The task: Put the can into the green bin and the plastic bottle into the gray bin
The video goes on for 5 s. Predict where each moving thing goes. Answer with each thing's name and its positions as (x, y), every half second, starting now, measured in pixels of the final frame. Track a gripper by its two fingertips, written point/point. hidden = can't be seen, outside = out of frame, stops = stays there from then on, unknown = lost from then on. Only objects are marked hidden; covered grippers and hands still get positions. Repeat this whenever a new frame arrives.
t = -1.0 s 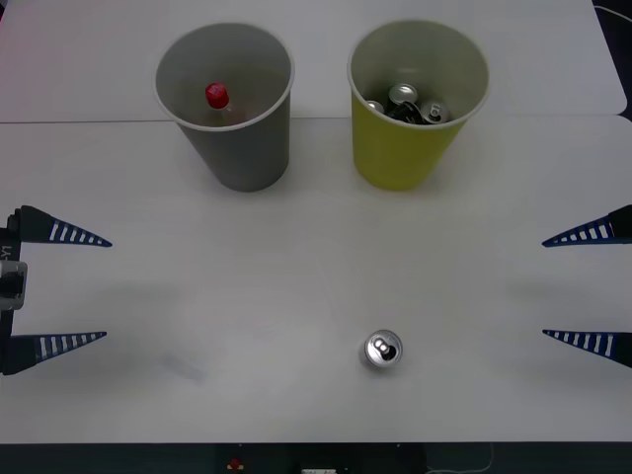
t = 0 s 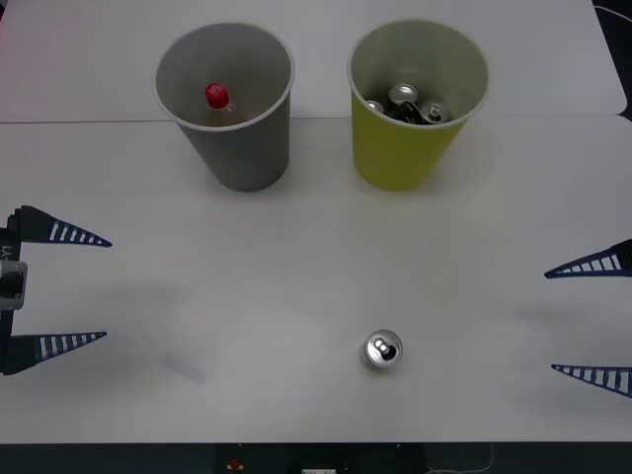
black Pepsi can: (382, 351) (382, 351) (382, 351) (382, 351) (382, 351) (382, 351) (382, 351) (384, 347) (391, 331) (409, 308) (449, 274)
robot's right gripper: (558, 363)/(551, 278) (548, 397)/(538, 312) (505, 398)/(503, 319) (451, 394)/(455, 320) (402, 394)/(411, 323) (375, 389)/(385, 320) (367, 374)/(374, 331) (369, 348)/(370, 346) (371, 338)/(371, 336) (396, 312)/(396, 310) (427, 274)/(428, 273)

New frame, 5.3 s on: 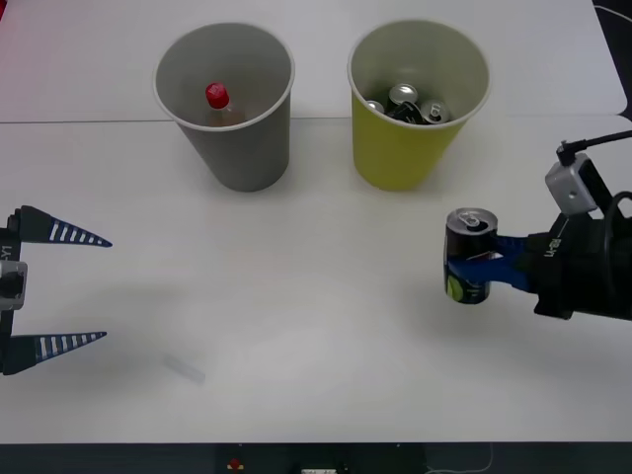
black Pepsi can: (470, 256) (518, 196) (549, 117) (516, 67) (464, 46) (431, 72) (431, 103) (437, 111) stops
robot's right gripper: (460, 252)/(461, 251) (508, 195)/(509, 193) (539, 112)/(540, 110) (507, 62)/(508, 61) (452, 42)/(454, 41) (420, 38)/(436, 27) (411, 43)/(460, 5) (449, 58)/(485, 11) (496, 151)/(510, 76) (531, 253)/(525, 164) (536, 305)/(528, 216)

